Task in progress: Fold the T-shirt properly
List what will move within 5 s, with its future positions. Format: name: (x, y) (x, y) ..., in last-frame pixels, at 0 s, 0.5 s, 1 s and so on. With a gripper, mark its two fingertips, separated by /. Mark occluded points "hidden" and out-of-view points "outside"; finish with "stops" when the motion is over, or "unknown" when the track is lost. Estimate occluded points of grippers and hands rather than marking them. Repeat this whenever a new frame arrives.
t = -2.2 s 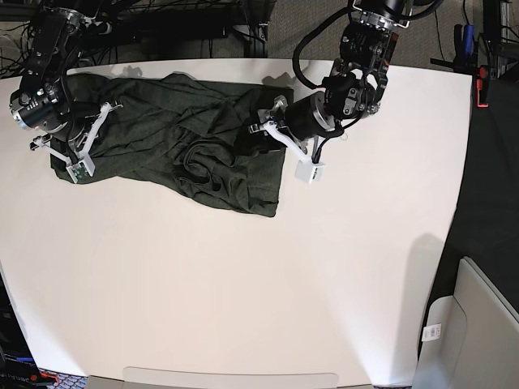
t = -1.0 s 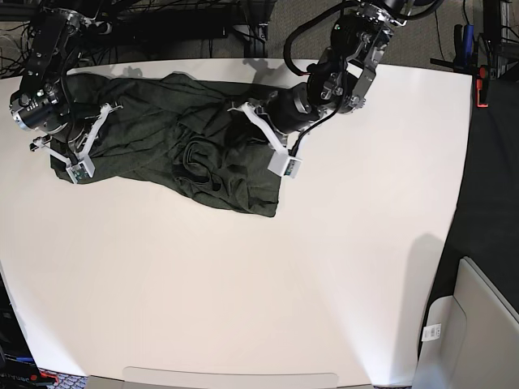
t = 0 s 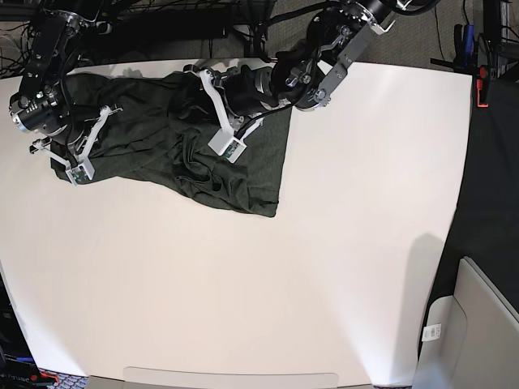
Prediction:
robot's left gripper: (185, 117)/(174, 110) (251, 168)/(239, 164) (242, 173)/(228, 171) (240, 184)/(226, 182) (210, 191)/(204, 191) (194, 199)/(191, 199) (253, 182)/(249, 182) (209, 181)/(206, 182) (159, 189)/(156, 189) (227, 163)/(223, 162) (211, 121)/(207, 120)
robot's right gripper: (96, 139)/(96, 139) (94, 140)/(93, 140) (97, 138)/(97, 138) (97, 138)/(97, 138) (81, 136)/(81, 136) (74, 133)/(74, 133) (76, 134)/(75, 134) (76, 132)/(76, 132) (72, 131)/(71, 131) stops

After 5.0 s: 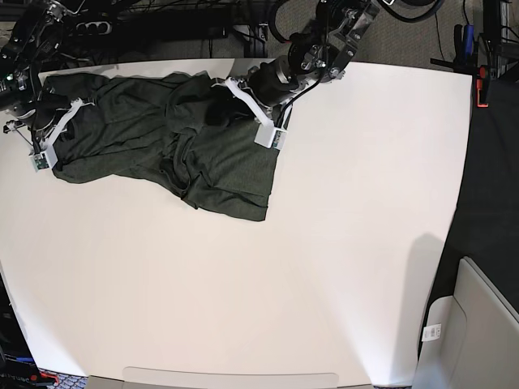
dark green T-shirt: (174, 139) (174, 139) (174, 139) (174, 139) (174, 139) (175, 139) (177, 140) (178, 140) (185, 141) (188, 141) (197, 146)
robot's left gripper: (211, 121)/(207, 120) (220, 137)/(216, 136) (219, 132)/(215, 130) (221, 130)/(217, 128) (220, 130)/(217, 129) (222, 128)/(219, 127) (223, 128)/(219, 127) (223, 135)/(219, 134) (223, 135)/(219, 134) (230, 141)/(227, 140) (242, 143)/(238, 142)
robot's right gripper: (71, 129)/(71, 130) (28, 130)/(27, 130) (44, 125)/(21, 128) (54, 126)/(24, 130) (68, 125)/(39, 126) (92, 134)/(63, 136) (125, 138)/(98, 141) (118, 128)/(92, 132) (122, 128)/(103, 130) (128, 132)/(125, 132) (135, 152)/(132, 153)

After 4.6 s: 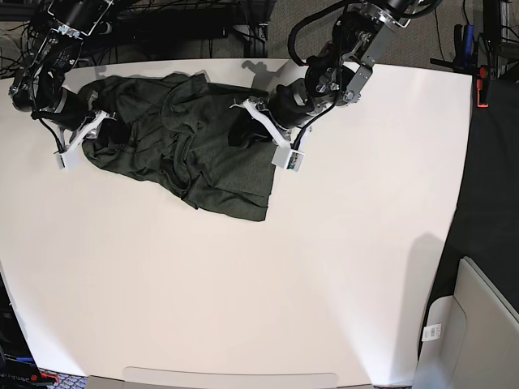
dark green T-shirt: (189, 141) (200, 147) (221, 150) (241, 152) (261, 151) (267, 151) stops
robot's left gripper: (234, 143)/(230, 142) (248, 147)/(245, 146) (262, 143)/(258, 143) (263, 143)/(259, 143) (318, 156)/(315, 156) (317, 154)/(313, 154) (332, 148)/(328, 148) (351, 148)/(347, 149) stops
robot's right gripper: (130, 132)/(126, 132) (138, 154)/(135, 155) (201, 162)/(198, 164) (275, 175)/(272, 177) (274, 172)/(271, 174) (276, 157)/(273, 160) (319, 150)/(307, 162) (320, 148)/(309, 163) (225, 157)/(212, 168) (297, 114)/(288, 131) (307, 100)/(300, 118)

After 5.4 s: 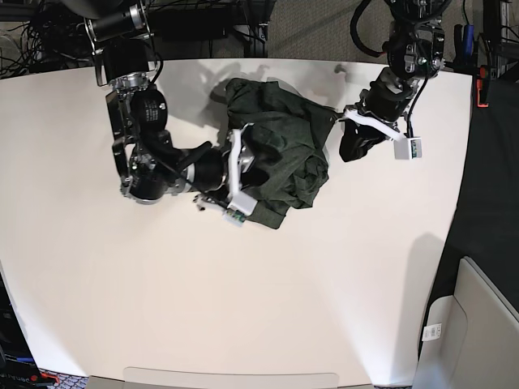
dark green T-shirt: (271, 151) (270, 151) (270, 151) (269, 152) (269, 152) (268, 152) (268, 152) (268, 152) (272, 151) (276, 149) (283, 146)
robot's left gripper: (347, 156)/(343, 157) (293, 124)/(289, 123) (294, 127)/(282, 128) (294, 136)/(282, 136) (278, 134)/(266, 134) (277, 136)/(264, 135) (269, 135)/(255, 134) (265, 135)/(263, 134) (307, 149)/(305, 149) (335, 139)/(333, 139) (352, 127)/(351, 127)
robot's right gripper: (276, 152)/(266, 169) (222, 190)/(209, 204) (217, 180)/(204, 193) (220, 178)/(207, 191) (219, 178)/(206, 191) (216, 181)/(203, 193) (216, 181)/(203, 193) (206, 187)/(193, 199) (206, 187)/(193, 198) (208, 187)/(194, 199) (220, 215)/(206, 225)

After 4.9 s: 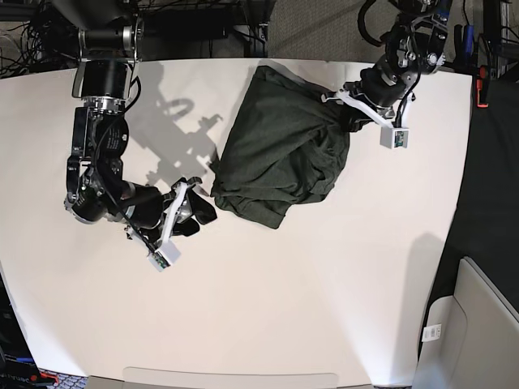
robot's right gripper: (211, 208)/(197, 219) (268, 234)/(256, 251) (281, 216)/(274, 236) (285, 205)/(279, 224) (295, 185)/(288, 204) (289, 182)/(285, 190) (258, 218)/(256, 220) (250, 229)/(247, 232) (308, 207)/(297, 228) (304, 196)/(294, 215) (282, 217)/(278, 220)

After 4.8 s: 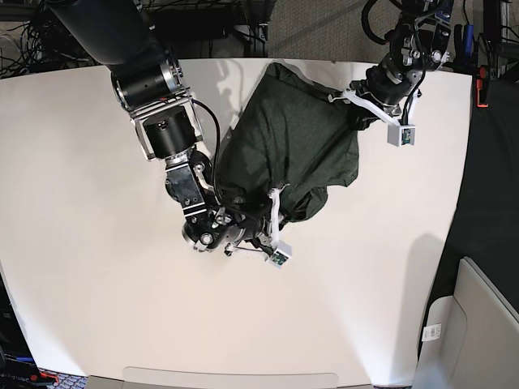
dark green T-shirt: (287, 148) (288, 148) (294, 148) (294, 148) (294, 148) (294, 148) (294, 148) (295, 148) (294, 158) (288, 167) (287, 169)
robot's left gripper: (352, 125)/(351, 125) (354, 125)/(353, 125) (373, 130)/(369, 131) (369, 126)/(365, 127) (368, 125)/(364, 126) (369, 119)/(364, 120) (361, 109)/(357, 110) (345, 103)/(344, 103) (351, 140)/(350, 140) (354, 167)/(353, 167) (400, 149)/(399, 149)
robot's right gripper: (286, 209)/(282, 215) (274, 230)/(271, 233) (232, 214)/(222, 224) (238, 194)/(228, 209) (220, 192)/(217, 195) (197, 207)/(194, 210) (186, 207)/(180, 215) (229, 210)/(223, 218) (205, 172)/(199, 180) (178, 175)/(171, 182) (215, 167)/(205, 175)

